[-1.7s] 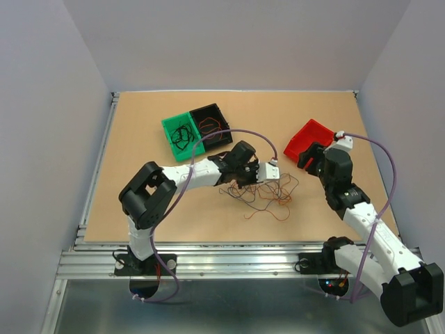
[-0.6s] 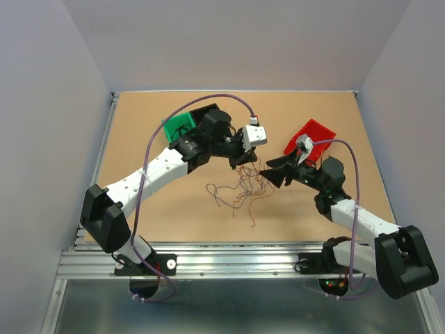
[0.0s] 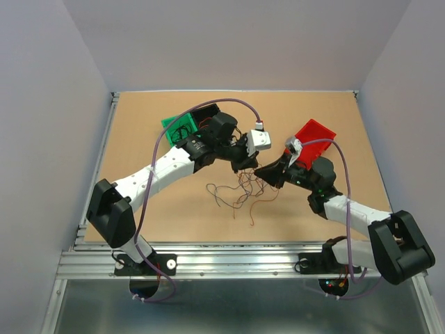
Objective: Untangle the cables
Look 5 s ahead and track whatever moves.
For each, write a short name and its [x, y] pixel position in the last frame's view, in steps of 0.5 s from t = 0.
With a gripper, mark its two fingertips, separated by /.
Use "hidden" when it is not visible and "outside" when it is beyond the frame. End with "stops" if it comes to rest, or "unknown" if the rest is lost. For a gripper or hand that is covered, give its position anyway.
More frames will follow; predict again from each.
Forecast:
long orange cable: [254, 185] [263, 179] [270, 173] [283, 158] [312, 125] [310, 108] [292, 103] [295, 100] [305, 114] [271, 141] [243, 129]
short orange cable: [248, 188] [256, 187] [262, 186] [271, 186] [284, 189] [287, 190] [287, 191] [286, 190] [279, 189] [281, 194] [282, 195]
long dark blue cable: [250, 184] [257, 181] [262, 180] [270, 180] [276, 183] [278, 184] [279, 186] [277, 185] [266, 182] [267, 187] [268, 189]
robot's left gripper: [258, 166]/[258, 166] [254, 153]/[258, 168] [257, 160]/[259, 166] [258, 172]/[259, 177] [250, 165]/[254, 179] [250, 161]/[255, 178] [281, 151]/[283, 172] [294, 168]/[295, 172] [287, 156]/[287, 156] [276, 131]/[276, 131] [237, 107]/[237, 107]
robot's right gripper: [253, 172]/[254, 171] [266, 159]/[266, 159] [274, 156]/[274, 156] [291, 145]/[291, 145] [319, 111]/[319, 111] [318, 98]/[318, 98] [296, 97]/[296, 97] [299, 87]/[299, 87] [312, 106]/[312, 106] [271, 145]/[271, 145] [253, 136]/[253, 136]

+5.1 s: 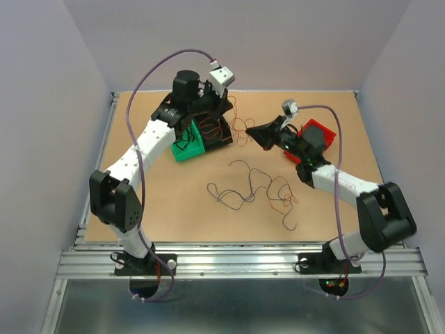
long orange cable: [238, 125] [216, 113] [212, 121] [210, 125] stops
robot's left gripper: [232, 105]/[232, 105] [214, 90]/[214, 90] [207, 103]/[207, 103] [206, 116]/[206, 116] [203, 115]/[208, 118] [195, 103]/[203, 107] [235, 137]/[245, 153] [255, 170]/[260, 192] [255, 169]/[261, 188] [257, 181]/[257, 181] [257, 169]/[257, 169]
robot's right gripper: [246, 128]/[246, 128] [223, 114]/[223, 114] [213, 122]/[213, 122] [212, 130]/[213, 129] [214, 122]/[219, 121] [217, 117]/[226, 115] [244, 134]/[258, 129] [280, 146]/[303, 145] [290, 148]/[314, 150] [295, 148]/[318, 151] [290, 149]/[313, 151]

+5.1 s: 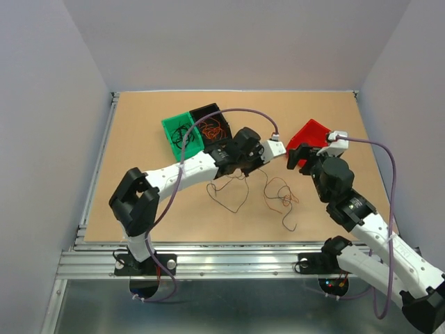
short orange cable: [280, 195] [280, 195] [280, 195] [276, 194] [269, 191] [269, 191] stops
thin dark cable: [229, 192] [229, 187] [229, 184] [230, 179] [234, 168] [235, 171] [234, 173] [234, 173] [235, 175] [241, 135] [271, 105]
long dark blue cable: [268, 189] [264, 186] [262, 184] [258, 176] [250, 157] [251, 164] [251, 169] [250, 169] [248, 166] [250, 181] [256, 179]
robot's left gripper: [257, 165]/[257, 165] [244, 147]/[244, 147] [240, 141]/[240, 141] [247, 126]/[247, 126] [224, 65]/[224, 65] [238, 110]/[238, 110] [240, 116]/[240, 116] [234, 110]/[234, 110] [218, 99]/[218, 99] [208, 102]/[221, 110] [225, 117]/[236, 131]
robot's right gripper: [289, 148]/[312, 150] [265, 157]/[285, 152] [245, 176]/[261, 166] [233, 173]/[243, 163] [232, 170]/[242, 161] [238, 170]/[252, 156] [232, 174]/[242, 159] [228, 165]/[231, 161] [229, 154]/[229, 154] [248, 105]/[248, 105] [277, 64]/[277, 64]

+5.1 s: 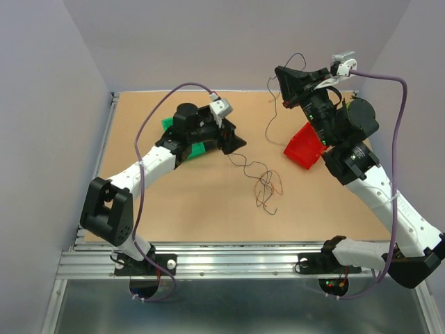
thin dark cable: [280, 97] [291, 101] [307, 118] [308, 134] [307, 142] stops
robot's left gripper: [235, 126]/[245, 141] [230, 124]/[242, 137] [228, 123]/[240, 136] [228, 124]/[240, 136] [228, 124]/[240, 136] [228, 124]/[240, 136] [228, 125]/[240, 137] [232, 125]/[244, 139] [245, 151]/[253, 167] [255, 164]/[257, 169] [252, 159]/[252, 159]
robot's right gripper: [278, 65]/[278, 65] [298, 68]/[298, 68] [318, 88]/[318, 88] [315, 111]/[315, 111] [310, 130]/[310, 130] [305, 132]/[305, 132] [304, 139]/[304, 140] [306, 124]/[315, 128] [306, 135]/[319, 140] [307, 138]/[320, 143] [298, 147]/[311, 150]

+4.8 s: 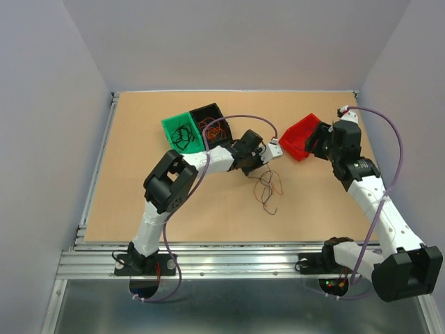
short orange cable: [268, 187] [268, 187] [267, 186] [265, 186] [263, 186] [242, 179] [235, 181] [236, 186] [238, 189] [241, 193] [243, 195]
long dark blue cable: [261, 180] [258, 176] [256, 175] [254, 177] [249, 176] [237, 158] [237, 155] [240, 164] [241, 168] [241, 176] [243, 183]
robot's left gripper: [254, 168]/[254, 168] [251, 144]/[251, 144] [245, 142]/[245, 142] [237, 149]/[237, 149] [228, 145]/[228, 145] [214, 132]/[214, 132] [227, 143]/[227, 143] [233, 149]/[233, 149] [234, 154]/[234, 154] [235, 157]/[235, 157] [236, 158]/[236, 158]
robot's right gripper: [306, 140]/[319, 145] [286, 151]/[299, 152] [252, 160]/[264, 153] [235, 177]/[244, 168] [225, 179]/[231, 173] [229, 150]/[229, 150] [233, 150]/[233, 150] [233, 151]/[235, 147] [235, 153]/[239, 148] [237, 151]/[241, 147] [237, 153]/[237, 153]

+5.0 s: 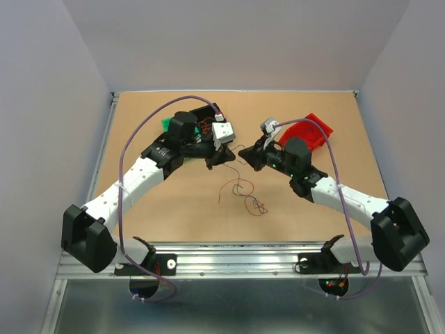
short orange cable: [243, 195] [243, 195] [243, 195] [243, 195] [243, 195] [241, 196] [244, 187] [247, 179] [237, 177] [221, 172] [204, 162]
long dark blue cable: [243, 183] [241, 182] [241, 189] [241, 190] [240, 190] [235, 179] [238, 161] [242, 143] [242, 134] [256, 126] [297, 117]
robot's left gripper: [236, 158]/[236, 158] [230, 148]/[234, 156] [225, 153]/[229, 160] [223, 157]/[227, 163] [216, 153]/[220, 158] [213, 145]/[217, 150] [215, 144]/[222, 155] [205, 138]/[211, 152] [233, 155]/[236, 173] [239, 156]/[239, 156] [218, 141]/[218, 141]
robot's right gripper: [237, 153]/[237, 153] [244, 164]/[244, 164] [244, 189]/[244, 189] [231, 194]/[238, 189] [228, 192]/[230, 190] [228, 177]/[228, 177] [230, 140]/[230, 140] [236, 135]/[236, 135] [236, 128]/[236, 128] [246, 120]/[246, 120] [300, 105]/[300, 105]

